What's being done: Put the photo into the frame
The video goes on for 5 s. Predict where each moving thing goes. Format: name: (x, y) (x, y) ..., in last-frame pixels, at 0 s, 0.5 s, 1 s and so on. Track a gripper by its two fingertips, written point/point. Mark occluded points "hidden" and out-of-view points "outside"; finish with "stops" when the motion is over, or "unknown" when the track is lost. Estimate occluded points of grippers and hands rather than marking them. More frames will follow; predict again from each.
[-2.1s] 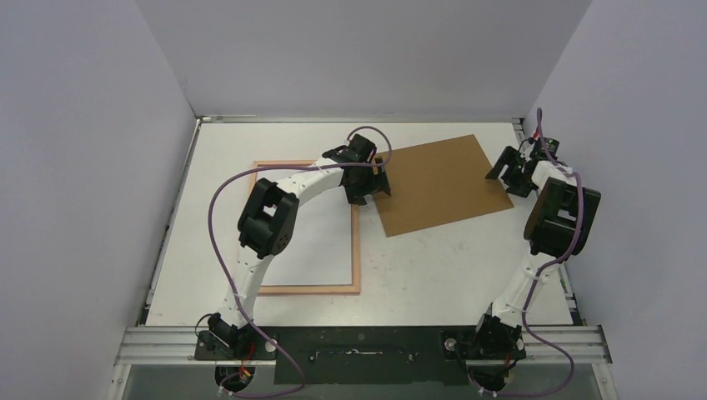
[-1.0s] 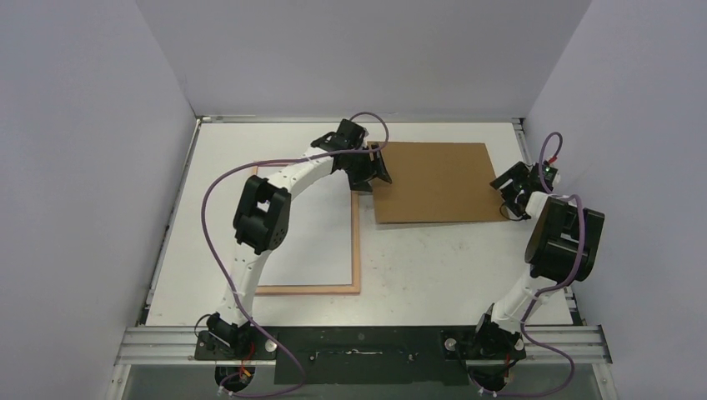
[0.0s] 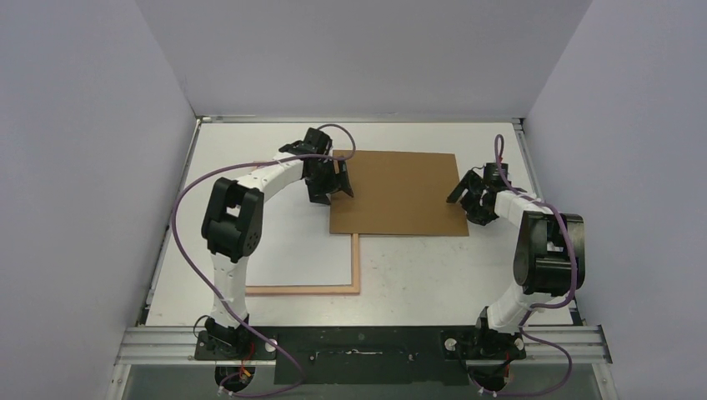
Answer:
brown backing board: (397, 192) (397, 192) (397, 192) (397, 192) (399, 189) (406, 180) (408, 177) (398, 165) (391, 157) stops
robot's left gripper: (331, 203)/(352, 195) (327, 210)/(349, 203) (326, 207)/(345, 201) (328, 212)/(347, 208) (334, 208)/(343, 204) (345, 183)/(351, 178) (354, 179)/(355, 178) (348, 165)/(349, 164) (345, 157)/(346, 155) (342, 154)/(343, 152) (339, 154)/(340, 152)
robot's right gripper: (448, 201)/(467, 217) (447, 203)/(467, 218) (447, 204)/(467, 218) (447, 204)/(467, 218) (447, 205)/(467, 218) (449, 207)/(470, 220) (449, 207)/(469, 220) (444, 194)/(469, 205) (381, 206)/(405, 188) (388, 193)/(408, 173) (400, 183)/(407, 174)

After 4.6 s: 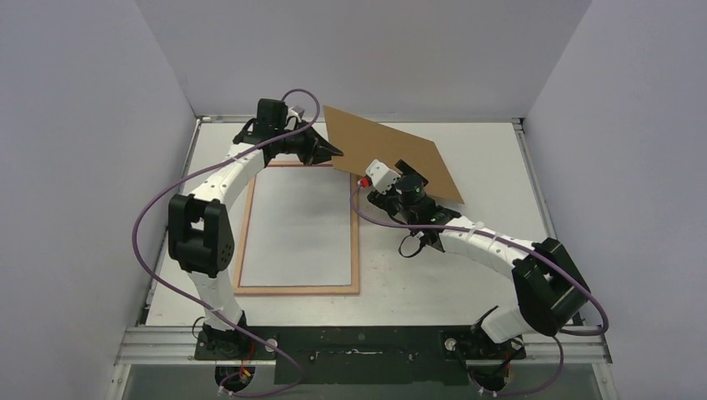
brown backing board: (389, 154) (387, 152) (383, 149) (376, 117) (382, 120) (380, 136) (375, 143) (372, 147) (364, 164) (347, 190) (339, 197)
wooden picture frame: (300, 225) (300, 225) (300, 225) (300, 225) (300, 225) (300, 225) (300, 225) (309, 222) (327, 215) (336, 211) (336, 211)
robot's left gripper: (342, 155)/(342, 153) (339, 153)/(340, 151) (332, 150)/(336, 142) (298, 128)/(306, 110) (251, 147)/(263, 129) (232, 193)/(251, 178) (238, 221)/(250, 212) (247, 223)/(253, 219) (278, 215)/(283, 211) stops
robot's right gripper: (390, 191)/(407, 172) (399, 182)/(407, 171) (401, 171)/(402, 169) (407, 152)/(409, 150) (406, 110)/(409, 110) (409, 114)/(411, 116) (405, 122)/(407, 124) (409, 123)/(410, 124) (397, 137)/(398, 139) (377, 163)/(379, 165) (367, 174)/(368, 176)

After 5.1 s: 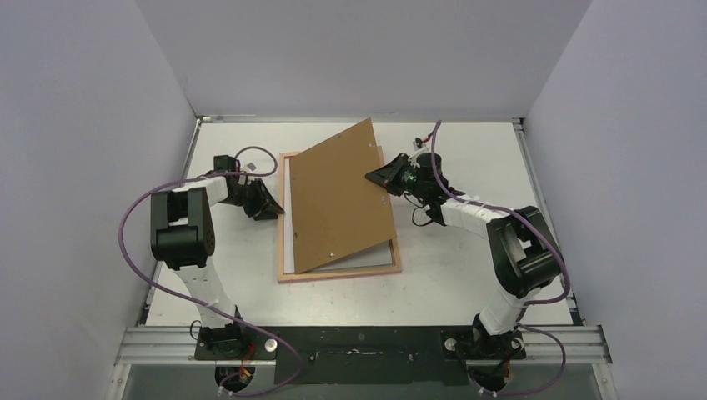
robot's right gripper: (367, 175)/(368, 177) (362, 178)/(363, 180) (362, 185)/(363, 187) (359, 193)/(370, 199) (367, 201)/(387, 205) (377, 199)/(402, 202) (376, 217)/(393, 217) (377, 224)/(396, 224) (385, 231)/(400, 231) stops

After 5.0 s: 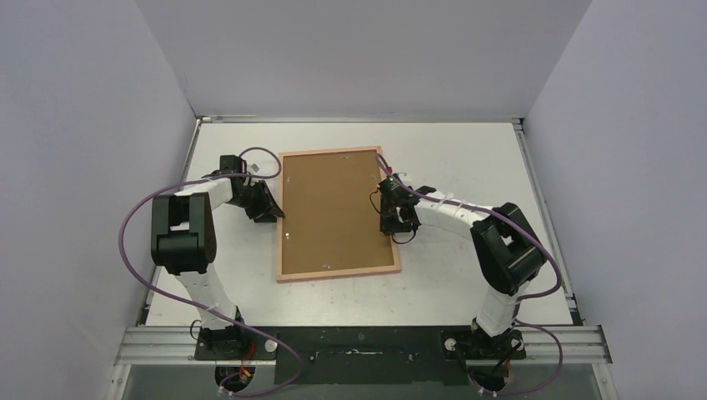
robot's right gripper: (385, 230)/(395, 230) (385, 230)/(394, 230) (378, 218)/(396, 218) (372, 201)/(393, 200) (376, 178)/(397, 176) (369, 181)/(387, 179) (372, 176)/(385, 175) (377, 173)/(386, 173) (379, 172)/(385, 173) (389, 153)/(405, 157) (346, 197)/(356, 201)

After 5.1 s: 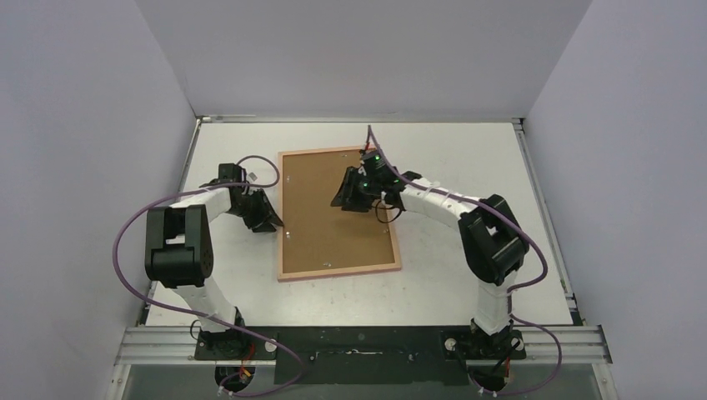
brown backing board: (336, 210) (337, 209) (340, 208) (341, 208) (341, 208) (341, 208) (341, 208) (341, 208) (342, 207) (346, 207) (353, 209)
wooden picture frame: (336, 210) (337, 209) (340, 208) (341, 208) (341, 208) (341, 208) (341, 208) (341, 208) (342, 207) (346, 207) (353, 209)
robot's left gripper: (275, 229)/(282, 224) (280, 227)/(284, 224) (287, 228)/(290, 225) (287, 228)/(291, 225) (287, 228)/(291, 225) (287, 228)/(291, 225) (287, 228)/(291, 225) (288, 228)/(291, 225) (288, 228)/(291, 225) (292, 227)/(295, 225) (305, 240)/(307, 238)
robot's right gripper: (334, 203)/(343, 206) (307, 231)/(312, 233) (298, 232)/(301, 233) (295, 233)/(298, 234) (292, 234)/(295, 235) (292, 236)/(295, 236) (291, 238)/(295, 236) (288, 239)/(293, 237) (285, 239)/(292, 236) (307, 243)/(319, 238) (314, 203)/(327, 203)

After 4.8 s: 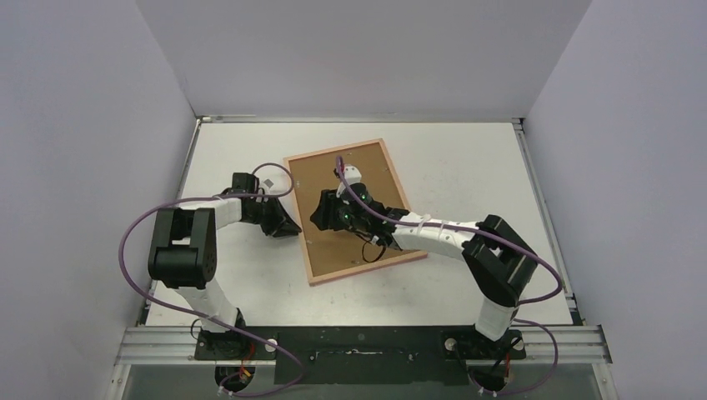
robot's left gripper: (298, 232)/(301, 230) (301, 246)/(309, 240) (290, 224)/(297, 216) (294, 217)/(298, 213) (294, 216)/(299, 211) (295, 216)/(299, 211) (295, 216)/(299, 212) (290, 214)/(298, 207) (295, 226)/(308, 216) (300, 225)/(309, 218) (305, 224)/(308, 221)
robot's right gripper: (313, 217)/(326, 214) (312, 202)/(324, 204) (303, 198)/(312, 201) (298, 190)/(306, 192) (296, 190)/(302, 191) (295, 193)/(300, 193) (294, 195)/(299, 195) (308, 172)/(315, 174) (352, 194)/(366, 195) (354, 254)/(367, 253) (357, 262)/(369, 262)

